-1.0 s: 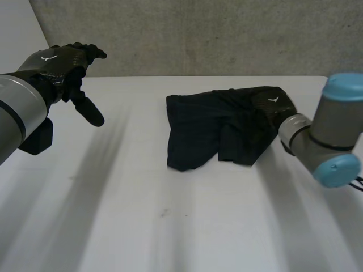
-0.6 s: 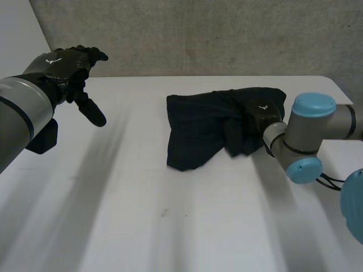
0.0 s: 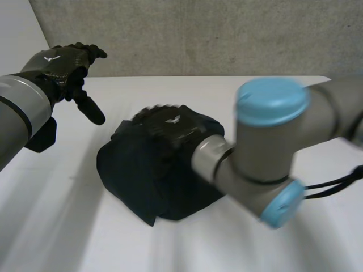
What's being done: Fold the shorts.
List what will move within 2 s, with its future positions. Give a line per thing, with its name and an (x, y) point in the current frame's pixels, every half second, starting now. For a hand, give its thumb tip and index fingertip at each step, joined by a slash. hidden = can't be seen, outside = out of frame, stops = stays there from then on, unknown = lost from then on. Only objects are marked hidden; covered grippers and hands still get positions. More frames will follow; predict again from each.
dark shorts: (164, 163) (166, 163) (174, 156) (147, 128) (179, 160)
left gloved robot hand: (101, 121)/(105, 55) (134, 218)/(142, 170) (143, 196)/(147, 181) (101, 108)/(111, 92) (128, 99)/(133, 87)
right gloved robot hand: (161, 172)/(134, 121) (243, 200)/(219, 160) (239, 173)/(225, 158) (267, 103)/(255, 89) (258, 96)/(249, 83)

